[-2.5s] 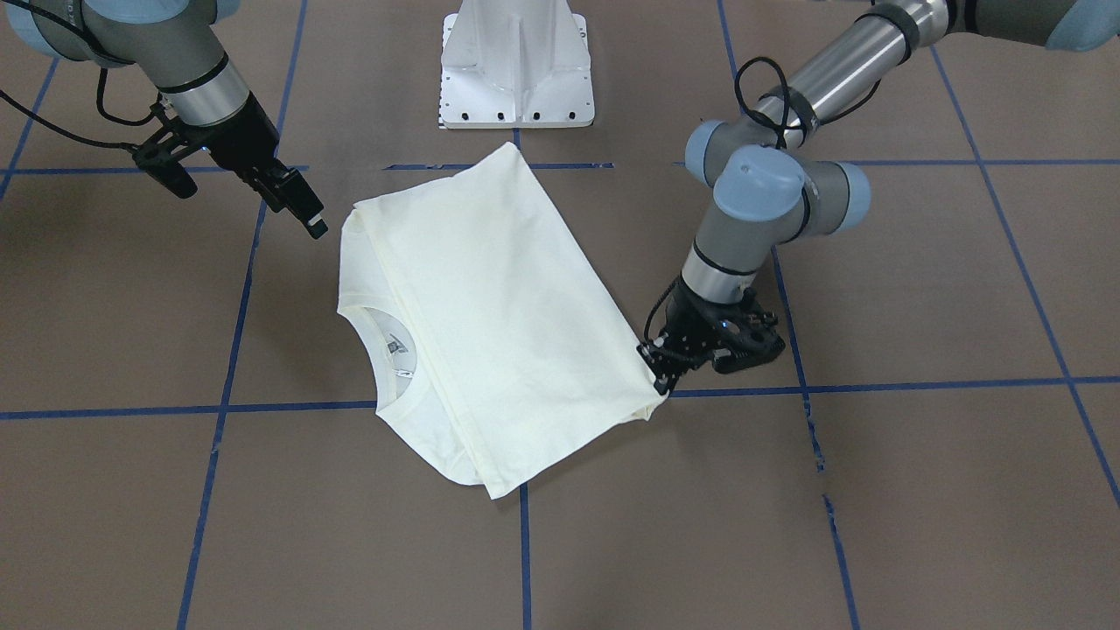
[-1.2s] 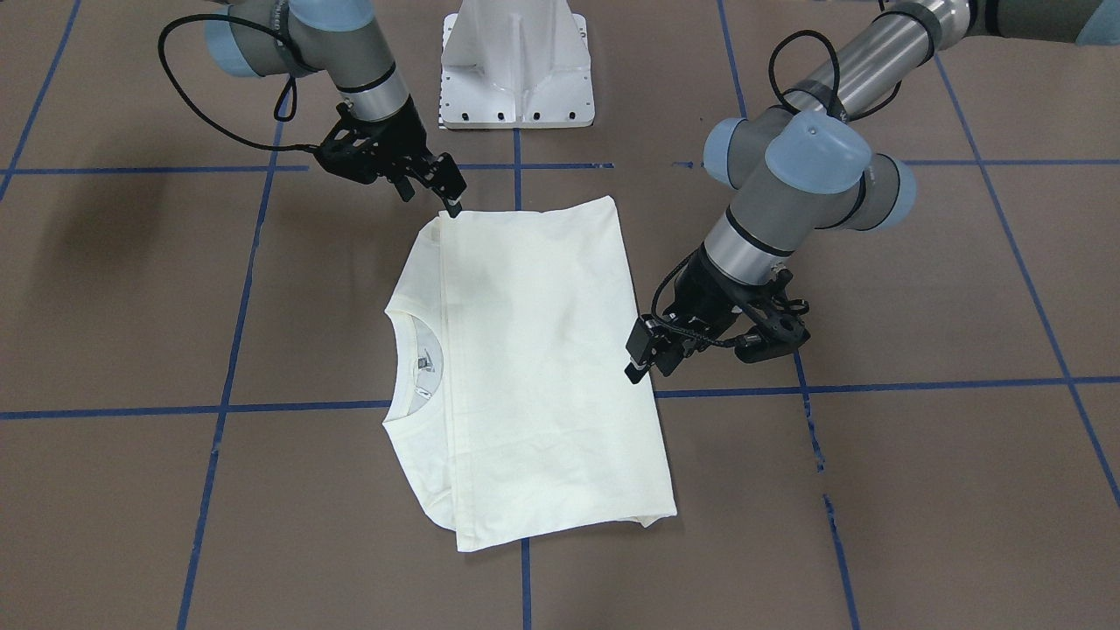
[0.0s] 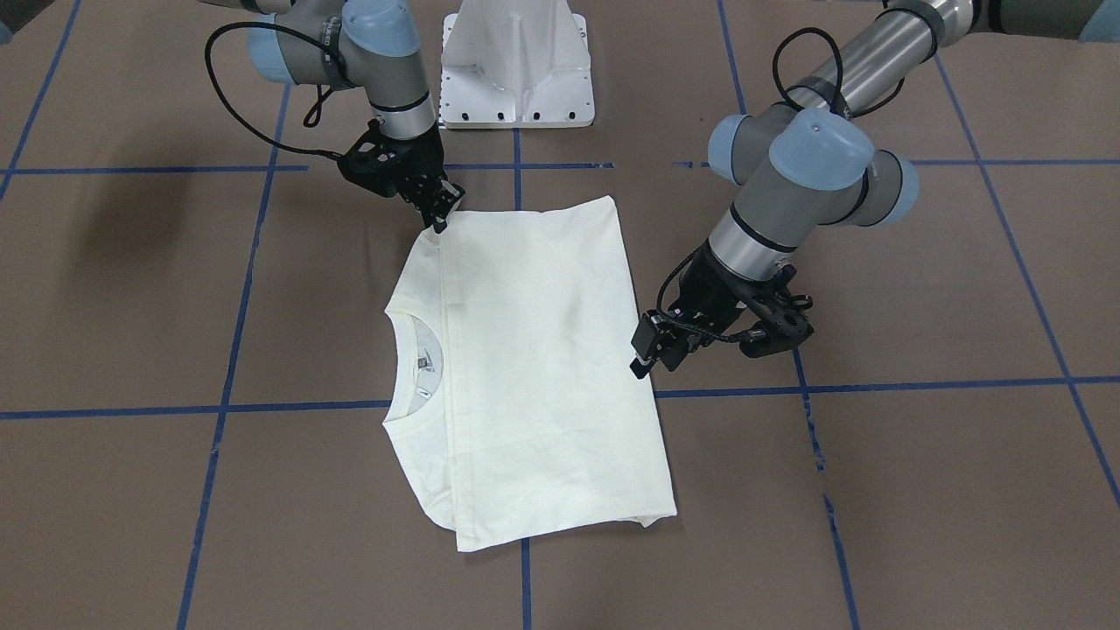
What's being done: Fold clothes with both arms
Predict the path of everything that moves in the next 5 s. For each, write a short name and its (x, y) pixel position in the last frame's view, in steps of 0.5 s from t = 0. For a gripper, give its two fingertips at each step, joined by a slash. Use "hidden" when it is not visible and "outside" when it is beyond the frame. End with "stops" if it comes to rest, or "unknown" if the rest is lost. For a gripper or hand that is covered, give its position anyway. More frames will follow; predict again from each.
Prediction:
white T-shirt: (532, 373) (532, 373) (527, 365) (515, 343) (511, 336) (511, 336) (511, 332) (511, 317) (511, 301) (513, 307) (516, 318)
robot's left gripper: (666, 367)/(636, 374) (668, 366)/(639, 372) (655, 338)/(627, 343) (607, 255)/(582, 262) (598, 191)/(575, 202) (610, 180)/(585, 194) (606, 177)/(587, 188) (595, 180)/(595, 180) (589, 146)/(588, 146) (573, 125)/(572, 125) (600, 232)/(599, 232)
robot's right gripper: (443, 235)/(429, 228) (446, 229)/(445, 229) (441, 219)/(440, 219) (430, 189)/(430, 189) (429, 185)/(428, 185) (430, 185)/(429, 185) (429, 185)/(429, 185) (429, 184)/(429, 184) (426, 177)/(426, 177) (411, 159)/(410, 159) (409, 265)/(409, 265)

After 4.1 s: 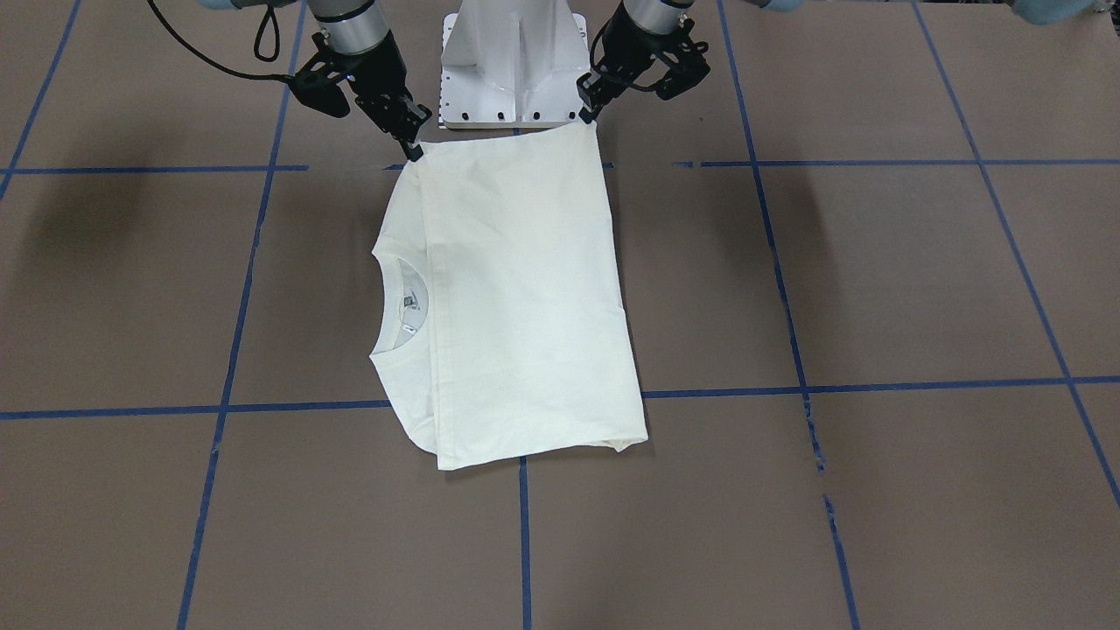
white T-shirt: (511, 297) (514, 309) (516, 322) (520, 341) (524, 360) stops
robot's left gripper: (586, 127)/(586, 127) (571, 149)/(570, 149) (611, 256)/(610, 256) (628, 350)/(627, 350) (641, 388)/(639, 389) (653, 402)/(640, 405) (637, 366)/(637, 367) (611, 340)/(611, 341) (596, 302)/(595, 302) (601, 265)/(600, 265) (600, 246)/(599, 246)
robot's right gripper: (421, 168)/(420, 168) (411, 176)/(411, 176) (412, 294)/(411, 293) (427, 384)/(427, 384) (430, 420)/(430, 420) (431, 432)/(431, 432) (430, 436)/(430, 436) (428, 437)/(428, 436) (428, 437)/(427, 437) stops

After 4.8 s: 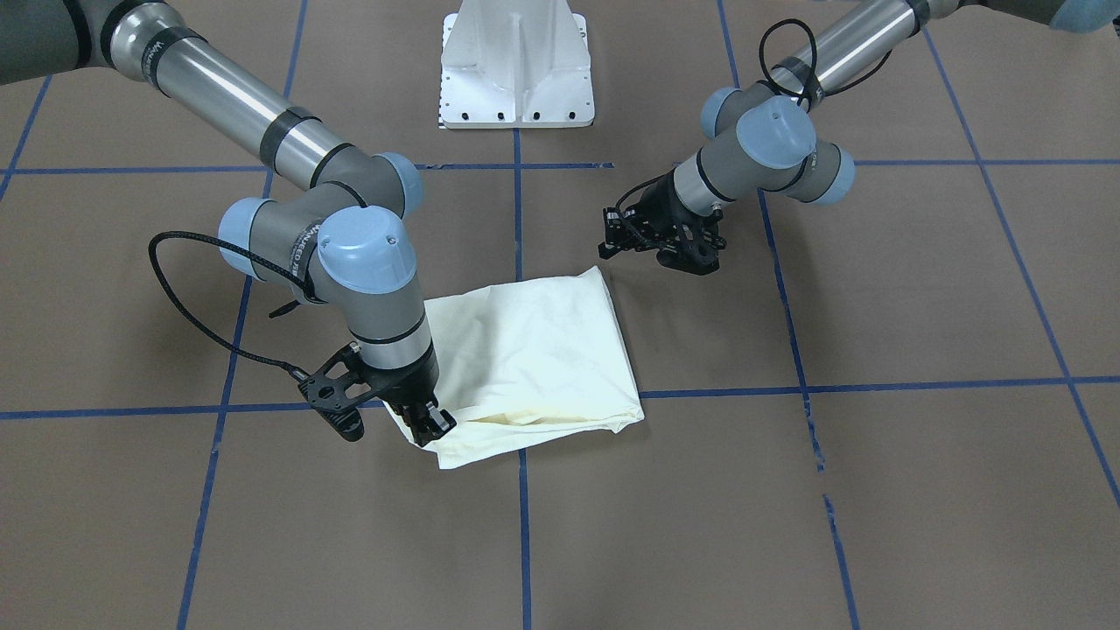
robot's left gripper: (602, 250)/(601, 250) (607, 271)/(604, 270) (630, 326)/(614, 325) (631, 346)/(615, 345) (626, 357)/(614, 357) (620, 362)/(619, 362) (625, 371)/(625, 371) (631, 380)/(631, 380) (645, 353)/(616, 352) (674, 331)/(628, 328) (749, 345)/(703, 339)
robot's right gripper: (421, 442)/(421, 442) (420, 442)/(419, 442) (419, 443)/(419, 443) (421, 443)/(420, 443) (422, 443)/(422, 443) (418, 447)/(418, 446) (415, 449)/(415, 449) (411, 450)/(410, 450) (432, 457)/(394, 427) (428, 385)/(381, 357) (367, 349)/(319, 327)

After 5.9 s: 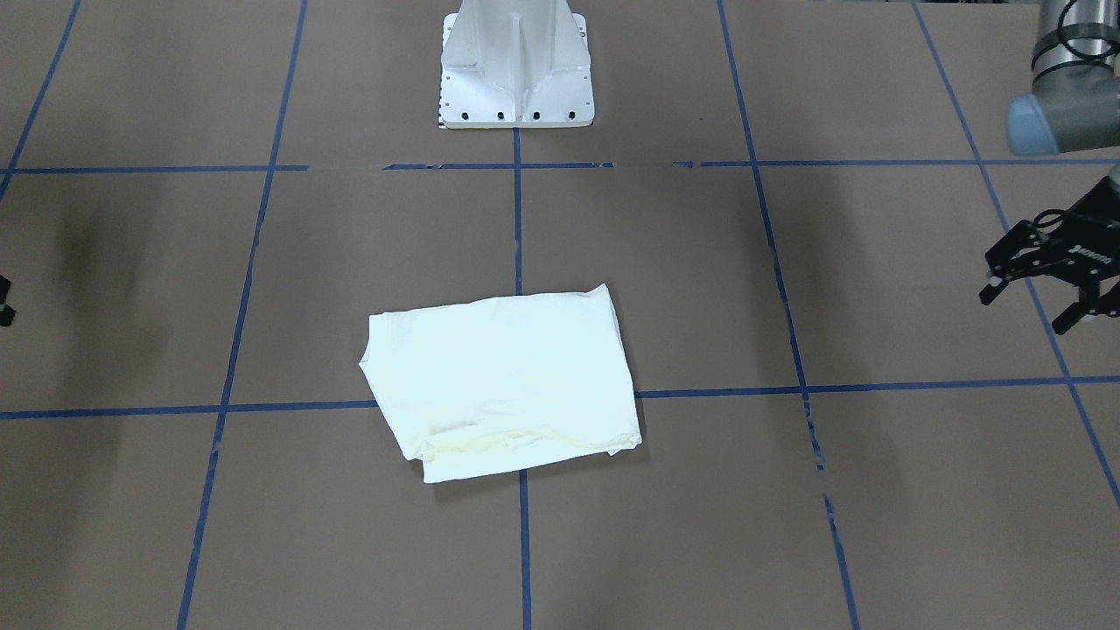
robot's left gripper: (1047, 334)/(979, 306) outside/(1118, 271) outside outside outside outside outside outside stops
robot's right gripper: (32, 322)/outside outside outside outside outside stops

